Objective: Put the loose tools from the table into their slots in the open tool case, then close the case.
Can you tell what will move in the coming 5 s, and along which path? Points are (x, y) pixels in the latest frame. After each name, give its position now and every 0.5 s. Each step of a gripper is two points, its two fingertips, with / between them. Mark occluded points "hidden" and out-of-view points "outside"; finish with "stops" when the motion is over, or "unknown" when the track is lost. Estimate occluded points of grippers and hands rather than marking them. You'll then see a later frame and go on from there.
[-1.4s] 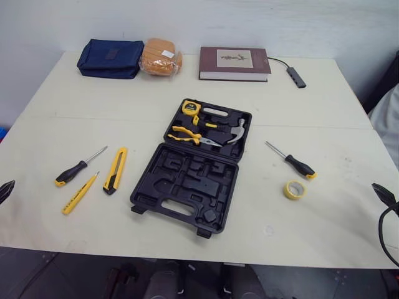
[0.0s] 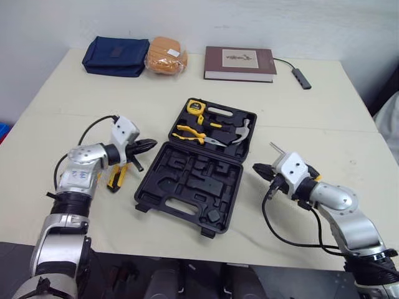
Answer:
black plastic tool case: (198, 166) (201, 169) (203, 171) (205, 174) (207, 184) (207, 190) (205, 191) (205, 191) (202, 191) stops
black and yellow screwdriver: hidden hidden hidden (82, 165) (80, 166) (79, 167) (79, 167) (79, 166) (76, 168) (70, 173) (73, 170)
black and yellow screwdriver: (299, 163) (299, 163) (299, 163) (299, 163) (297, 162) (296, 162) (296, 162) (297, 162) (293, 160) (287, 159) (290, 159)
yellow voltage tester pen: (84, 191) hidden hidden hidden hidden hidden (81, 192) (81, 192) (78, 195) (72, 200) (75, 198)
left gripper: (156, 141)/(157, 143) (160, 145)/(161, 147) (165, 149)/(165, 152) (170, 153)/(169, 156) (168, 164)/(167, 167) (166, 171)/(165, 175) (150, 168)/(150, 172) (56, 163)/(74, 170) outside (0, 184)/(16, 192) (31, 165)/(54, 177)
right gripper: (254, 164)/(252, 167) (252, 164)/(251, 167) (250, 164)/(250, 167) (249, 164)/(249, 167) (249, 170)/(249, 174) (248, 175)/(248, 179) (266, 173)/(264, 178) (346, 172)/(329, 189) (394, 184)/(376, 207) (398, 168)/(370, 188) (288, 143)/(270, 178)

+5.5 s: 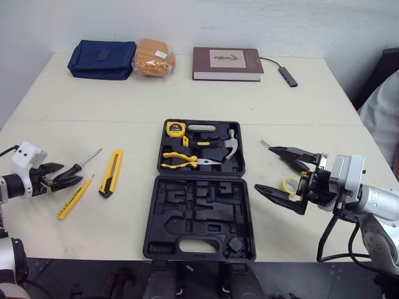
black plastic tool case: (200, 192) (199, 192) (201, 192) (204, 192) (205, 192) (207, 192) stops
black and yellow screwdriver: (72, 171) (70, 175) (100, 140) (196, 170) (194, 184) (192, 183) (195, 184) stops
black and yellow screwdriver: (289, 159) (287, 159) (291, 160) (294, 162) (295, 162) (297, 162) stops
yellow voltage tester pen: (75, 199) (72, 201) (75, 198) hidden hidden hidden hidden hidden (84, 192) (85, 192) (87, 192)
left gripper: (64, 166)/(83, 178) (70, 176)/(75, 182) (107, 136)/(110, 146) (192, 169)/(194, 179) (195, 183)/(190, 190) (193, 182)/(189, 190) (195, 183)/(191, 191) (201, 175)/(198, 202) (206, 166)/(206, 174) (205, 173)/(205, 179) (205, 180)/(204, 184)
right gripper: (268, 148)/(254, 186) (267, 144)/(252, 182) (269, 148)/(257, 185) (272, 165)/(262, 200) (273, 172)/(262, 206) (273, 174)/(262, 208) stops

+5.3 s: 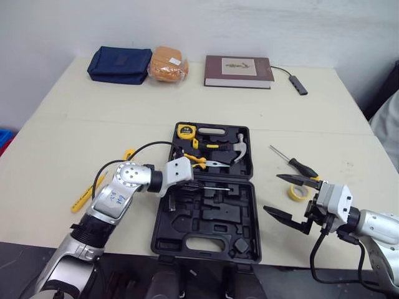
black plastic tool case: (209, 194) (207, 195) (206, 196) (204, 197) (202, 197) (201, 195) stops
black and yellow screwdriver: (194, 187) (192, 188) (191, 189) (189, 189) (188, 190) (186, 189) stops
black and yellow screwdriver: (298, 165) (297, 165) (296, 165) (295, 165) (293, 165) (291, 163) (291, 163) (287, 160) (276, 154) (266, 149) (233, 172)
yellow voltage tester pen: (88, 192) (85, 195) (83, 198) (81, 200) (79, 201) (77, 201) (78, 199) (77, 200) stops
left gripper: (204, 184)/(203, 188) (146, 177)/(154, 185) (88, 171)/(106, 182) (33, 171)/(57, 186) (10, 185)/(29, 200) (76, 148)/(100, 170) (148, 140)/(158, 172) (173, 152)/(176, 189) (174, 157)/(176, 195) (175, 162)/(175, 201) (159, 174)/(160, 212)
right gripper: (276, 175)/(263, 207) (320, 175)/(304, 203) (364, 175)/(345, 199) (398, 174)/(378, 196) outside (351, 169)/(342, 179) (318, 150)/(300, 167) (307, 154)/(292, 170) (295, 151)/(285, 165) (284, 148)/(277, 161) (245, 171)/(244, 182)

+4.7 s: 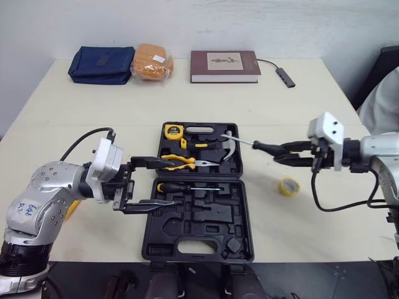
black and yellow screwdriver: (262, 146) (214, 189) (212, 201) (214, 198) (213, 199) (214, 197) (214, 196) (214, 196) (213, 196) stops
left gripper: (175, 164)/(175, 203) (148, 181)/(150, 217) (149, 188)/(149, 226) (150, 188)/(151, 226) (150, 189)/(151, 226) (153, 185)/(155, 221) (155, 181)/(159, 216) (156, 181)/(160, 216) (156, 181)/(160, 216) (156, 180)/(161, 214) (128, 175)/(140, 205)
right gripper: (279, 146)/(274, 159) (223, 187)/(224, 197) (219, 198)/(221, 207) (220, 195)/(221, 203) (221, 194)/(223, 212) (215, 188)/(216, 200) (209, 182)/(209, 188) (207, 189)/(207, 193) (205, 192)/(205, 196) (203, 193)/(203, 197) (237, 176)/(233, 189)

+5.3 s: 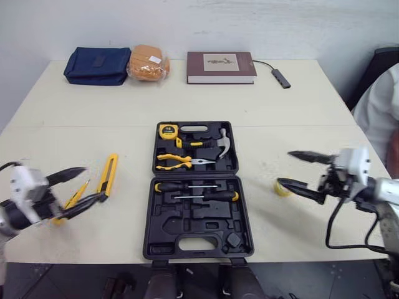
yellow voltage tester pen: (70, 204) (73, 202) (69, 205) (71, 204) (73, 202) (74, 200) (76, 198) (78, 190) (109, 192) (145, 196) (182, 201)
left gripper: (87, 168)/(107, 194) (12, 182)/(42, 191) outside (9, 183)/(36, 190) (32, 190)/(57, 198) (55, 198)/(78, 205) (69, 201)/(79, 205) (75, 194)/(81, 197) (103, 194)/(107, 198) (136, 197)/(139, 202) (170, 201)/(170, 206)
right gripper: (287, 153)/(277, 180) (356, 159)/(332, 186) outside (344, 180)/(341, 190) (295, 171)/(293, 198) (247, 161)/(245, 206) (239, 161)/(236, 207) (245, 165)/(240, 210) (252, 170)/(247, 214) (260, 176)/(255, 218) (269, 182)/(263, 222)

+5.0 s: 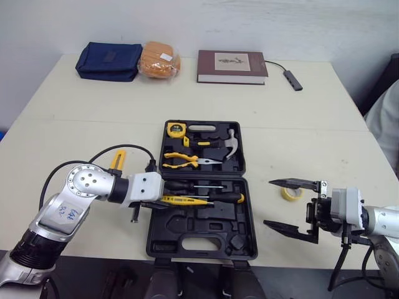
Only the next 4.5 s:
left gripper: (170, 201)/(170, 206) (173, 201)/(172, 206) (178, 196)/(176, 210) (186, 187)/(181, 216) (187, 190)/(183, 213) (186, 196)/(184, 208) (186, 201)/(185, 204) (170, 191)/(172, 200) (153, 181)/(159, 196) (44, 182)/(72, 195)
right gripper: (269, 182)/(263, 222) (267, 181)/(262, 221) (266, 181)/(261, 220) (264, 181)/(259, 220) (263, 181)/(258, 220) (262, 181)/(257, 220) (261, 182)/(256, 220) (286, 180)/(277, 215) (312, 178)/(299, 210) (392, 182)/(373, 204)

